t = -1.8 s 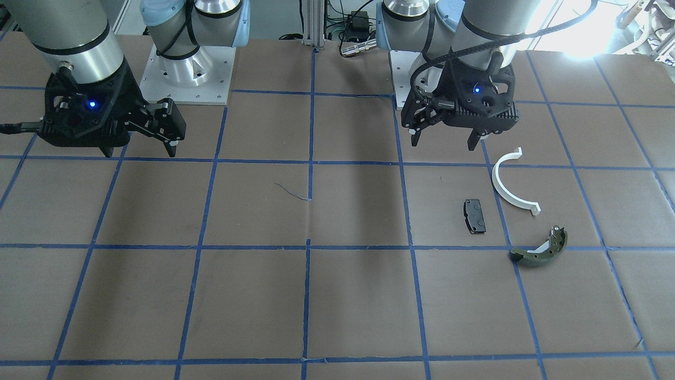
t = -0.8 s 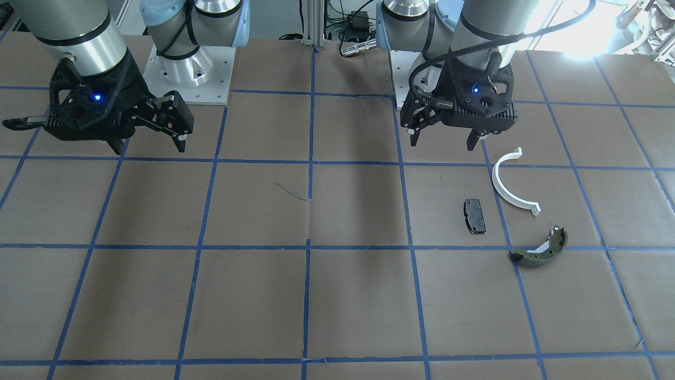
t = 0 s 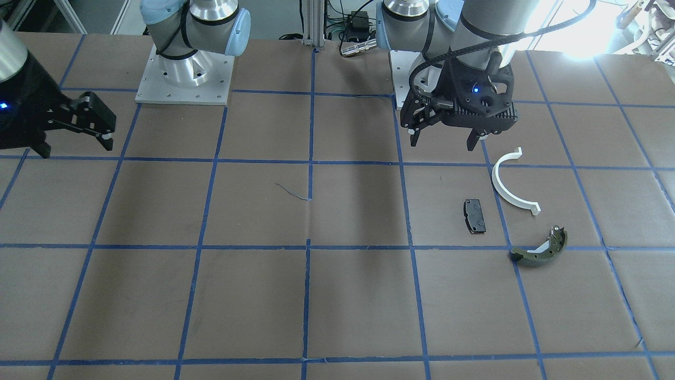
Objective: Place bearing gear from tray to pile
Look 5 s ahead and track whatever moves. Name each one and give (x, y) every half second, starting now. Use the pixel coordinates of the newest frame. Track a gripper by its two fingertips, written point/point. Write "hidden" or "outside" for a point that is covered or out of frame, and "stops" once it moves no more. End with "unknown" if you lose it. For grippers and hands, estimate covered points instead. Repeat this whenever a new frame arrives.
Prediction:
robot's right gripper: (111, 146)/(52, 153) (28, 145)/outside outside outside outside outside outside outside outside stops

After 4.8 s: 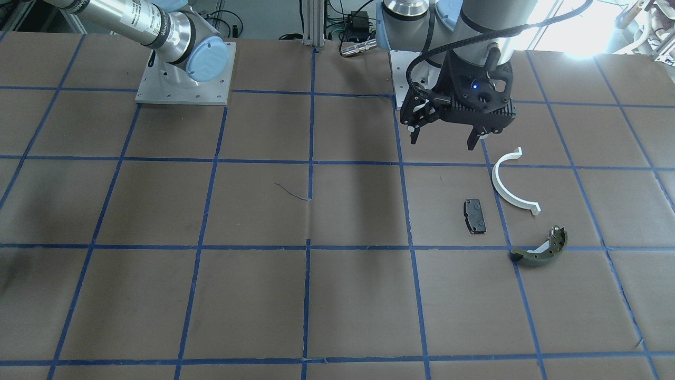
robot's right gripper: outside outside outside outside outside (25, 265)/(13, 274) (123, 273)/(111, 281) (235, 248)/(224, 253) (324, 209)/(315, 211) (340, 200)/(311, 206) (256, 226)/(214, 241)

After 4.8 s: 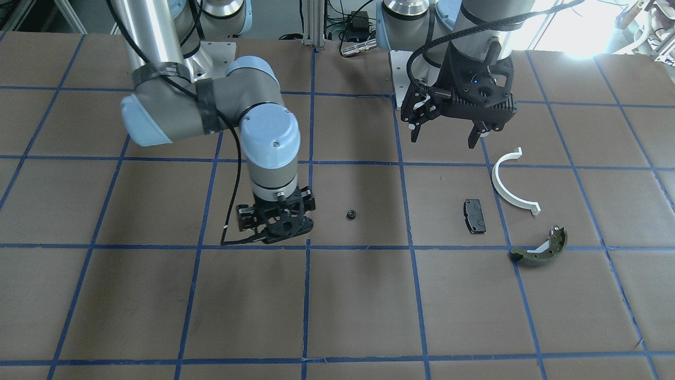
robot's left gripper: (467, 146)/(415, 141) (436, 162)/(389, 160) (390, 185)/(349, 185) (376, 203)/(340, 203) (369, 216)/(335, 215) (364, 220)/(336, 219) (355, 223)/(346, 223) (382, 232)/(373, 232) (452, 240)/(443, 239) (504, 237)/(495, 235) (509, 226)/(501, 224)
robot's right gripper: (298, 217)/(259, 228) (170, 235)/(122, 253) (40, 221)/outside outside outside outside outside outside outside stops

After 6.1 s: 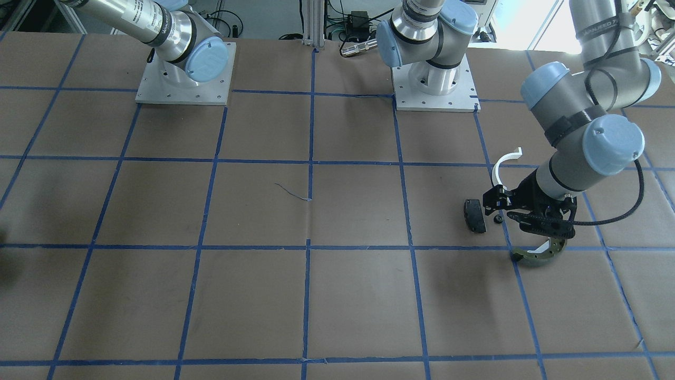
robot's left gripper: (527, 219)/(489, 212) (527, 168)/(481, 162) (495, 131)/(445, 127) (472, 120)/(423, 116) (471, 119)/(423, 116) (473, 120)/(423, 117) (472, 121)/(423, 118) (471, 126)/(422, 123) (440, 133)/(394, 133) (385, 163)/(345, 164) (357, 190)/(321, 189)
robot's right gripper: outside outside outside (141, 237)/(129, 240) (264, 207)/(254, 208) (314, 203)/(304, 203) (331, 208)/(311, 208) (287, 225)/(245, 227) (208, 216)/(155, 221) (193, 155)/(133, 161) (185, 142)/(125, 146)

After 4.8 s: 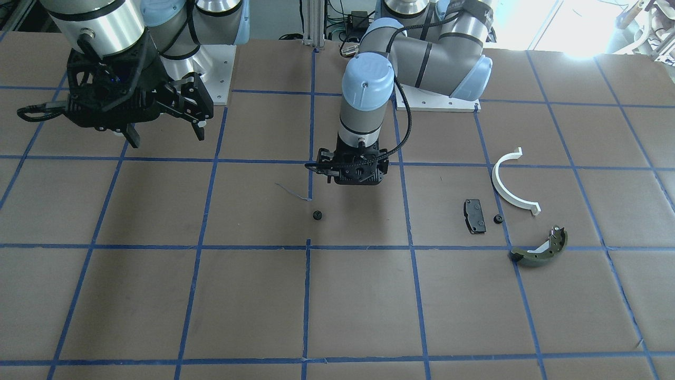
robot's left gripper: (367, 182)/(330, 182) (345, 201)/(309, 199) (338, 210)/(302, 208) (336, 215)/(300, 213) (333, 216)/(302, 215) (323, 217)/(311, 217) (327, 214)/(318, 213) (389, 203)/(380, 203) (476, 195)/(467, 195) (509, 198)/(500, 198) (503, 195)/(494, 195)
robot's right gripper: (197, 137)/(138, 143) (165, 144)/(105, 146) (166, 133)/(108, 134) (167, 131)/(109, 133) (168, 132)/(111, 134) (171, 130)/(114, 131) stops

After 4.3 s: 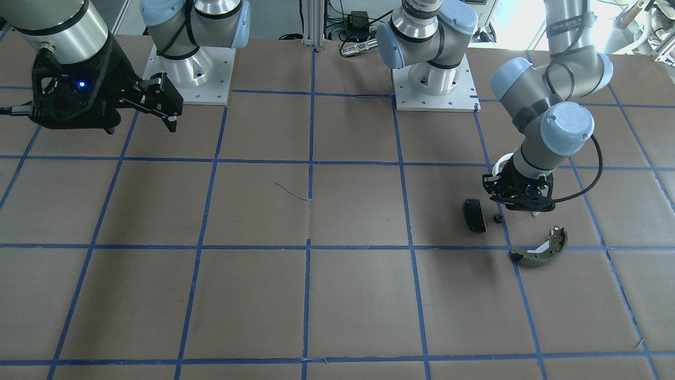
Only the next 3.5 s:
robot's left gripper: (503, 197)/(493, 197) (506, 196)/(497, 196) (500, 195)/(492, 195) (498, 196)/(489, 195) (514, 195)/(480, 193) (521, 189)/(482, 186) (475, 151)/(425, 148) (442, 130)/(392, 131)

